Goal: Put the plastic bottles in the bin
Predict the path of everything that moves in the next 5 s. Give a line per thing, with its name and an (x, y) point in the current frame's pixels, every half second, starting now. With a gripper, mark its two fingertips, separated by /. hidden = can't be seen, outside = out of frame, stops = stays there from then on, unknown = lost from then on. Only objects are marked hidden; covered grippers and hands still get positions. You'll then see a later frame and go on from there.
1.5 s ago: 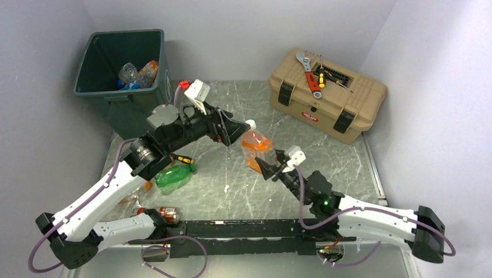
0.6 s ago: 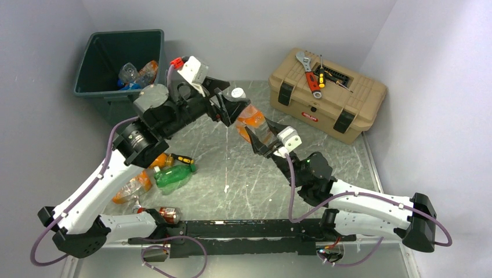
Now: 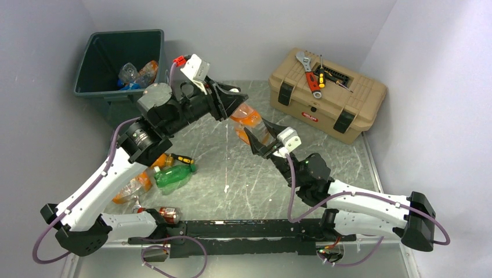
large orange-label bottle with white cap: (248, 121) (235, 129) (223, 137) (224, 148) (226, 146) (228, 142) (231, 141) (229, 142) (221, 136) (188, 83) (146, 48)
robot's left gripper: (241, 90)/(247, 95) (232, 96)/(238, 102) (222, 107)/(228, 116) (224, 124)/(228, 131) (228, 122)/(231, 130) (227, 118)/(234, 130) (229, 115)/(238, 131) (233, 119)/(236, 124) (228, 117)/(232, 123) (174, 42)/(185, 46) (111, 10)/(122, 12)
robot's right gripper: (244, 127)/(257, 118) (239, 138)/(261, 118) (247, 155)/(264, 133) (228, 160)/(243, 137) (224, 153)/(237, 137) (228, 147)/(234, 141) (228, 144)/(235, 137) (224, 149)/(230, 142) (220, 159)/(237, 139) (263, 161)/(281, 147) (259, 169)/(276, 155)

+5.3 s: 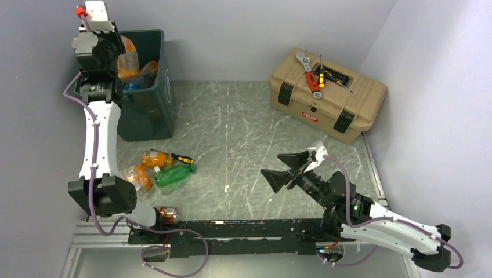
large orange-label bottle with white cap: (126, 56) (131, 62) (135, 67) (136, 71) (139, 74) (146, 73) (147, 71) hidden (143, 61) (144, 61) (157, 61)
dark green bin: (127, 83) (133, 84) (140, 85) (144, 85) (144, 85) (144, 85) (144, 85) (144, 85) (144, 85) (144, 85) (154, 86)
robot's left gripper: (104, 28)/(113, 28) (114, 52)/(122, 51) (136, 48)/(143, 47) (111, 42)/(119, 41) (125, 49)/(133, 47) (136, 50)/(153, 47) (133, 45)/(157, 41) (170, 64)/(196, 70) (173, 79)/(195, 89) (183, 78)/(189, 82) (195, 80)/(201, 85)

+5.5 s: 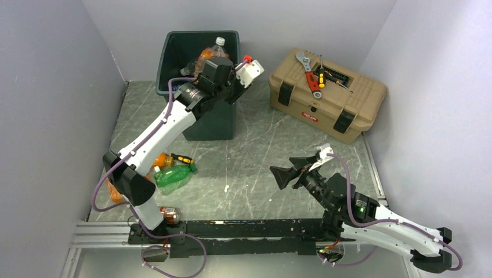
large orange-label bottle with white cap: (211, 61) (217, 61) (224, 61) (229, 62) stops
dark green bin: (201, 83) (211, 83) (220, 82) (225, 82) stops
robot's left gripper: (236, 85)/(241, 91) (252, 83)/(257, 88) (260, 81)/(265, 86) (265, 81)/(272, 89) (250, 59)/(274, 77) (137, 111)/(170, 113) (130, 146)/(160, 142) (128, 152)/(156, 147) (131, 153)/(159, 149) stops
robot's right gripper: (271, 166)/(289, 157) (275, 163)/(295, 155) (276, 162)/(295, 155) (276, 161)/(296, 154) (277, 160)/(297, 152) (275, 166)/(294, 156) (239, 187)/(255, 173) (194, 198)/(206, 181) (172, 211)/(181, 192) (169, 214)/(176, 196) (168, 219)/(176, 201)

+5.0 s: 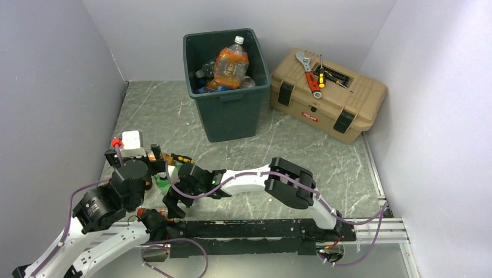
clear bottle with red cap and label: (159, 214) (159, 211) (188, 192) (217, 173) (231, 161) (230, 157) (222, 148) (214, 138) (209, 99) (211, 54) (242, 58)
robot's left gripper: (132, 153)/(159, 150) (132, 153)/(160, 150) (133, 153)/(160, 149) (170, 138)/(192, 140) (215, 135)/(227, 141) (221, 135)/(228, 140) (226, 136)/(230, 139) (214, 126)/(221, 133) (200, 55)/(213, 63) (209, 33)/(219, 38) (244, 43)/(250, 48)
robot's right gripper: (168, 218)/(176, 200) (172, 220)/(177, 208) (201, 217)/(206, 203) (229, 186)/(238, 173) (232, 178)/(240, 165) (232, 176)/(240, 164) (230, 182)/(241, 163) (232, 186)/(245, 165) (247, 184)/(261, 165) (255, 188)/(269, 172) (257, 187)/(272, 172)

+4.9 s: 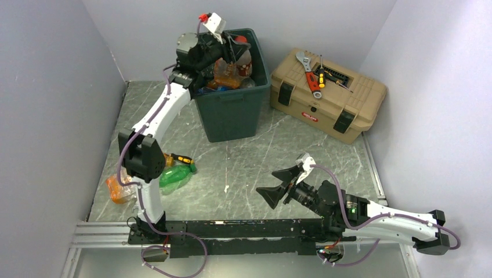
large orange-label bottle with white cap: (228, 66) (225, 63) (217, 66) (211, 67) (208, 67) stops
clear bottle with red cap and label: (243, 58) (233, 61) (233, 54) (232, 55) (226, 70) (223, 81) stops
robot's left gripper: (243, 39)/(250, 45) (212, 46)/(220, 48) (217, 37)/(225, 40) (238, 39)/(245, 42) (215, 27)/(234, 33) (131, 98)/(161, 96) (134, 149)/(162, 147) (166, 151)/(189, 156) (162, 161)/(186, 160) (166, 176)/(189, 172) (178, 179)/(198, 175)
robot's right gripper: (257, 187)/(272, 172) (256, 186)/(272, 172) (256, 186)/(272, 172) (255, 187)/(271, 172) (256, 186)/(272, 172) (229, 196)/(245, 178) (195, 183)/(210, 167) (224, 187)/(238, 172) (231, 190)/(245, 176) stops

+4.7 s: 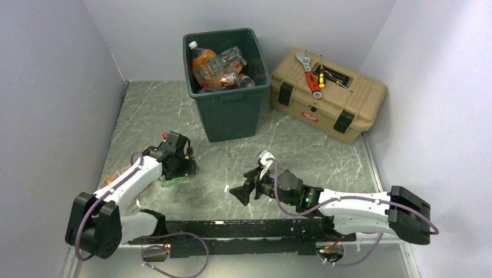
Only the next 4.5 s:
green plastic bottle: (176, 174) (178, 174) (176, 173) (171, 175) (169, 175) (173, 178) (191, 183) (227, 177) (249, 157) (247, 144)
robot's left gripper: (172, 178)/(193, 174) (174, 170)/(196, 164) (145, 167)/(165, 150) (120, 167)/(143, 149) (121, 167)/(144, 151) (122, 167)/(145, 151) (120, 168)/(143, 151) (169, 144)/(188, 145) (220, 147)/(225, 162) (245, 163)/(246, 181)
robot's right gripper: (230, 190)/(243, 175) (230, 190)/(243, 176) (206, 184)/(218, 167) (175, 182)/(181, 160) (170, 183)/(172, 162) (172, 181)/(173, 164) (187, 190)/(188, 173) (218, 184)/(227, 169) (250, 155)/(253, 148) (240, 143)/(239, 136)

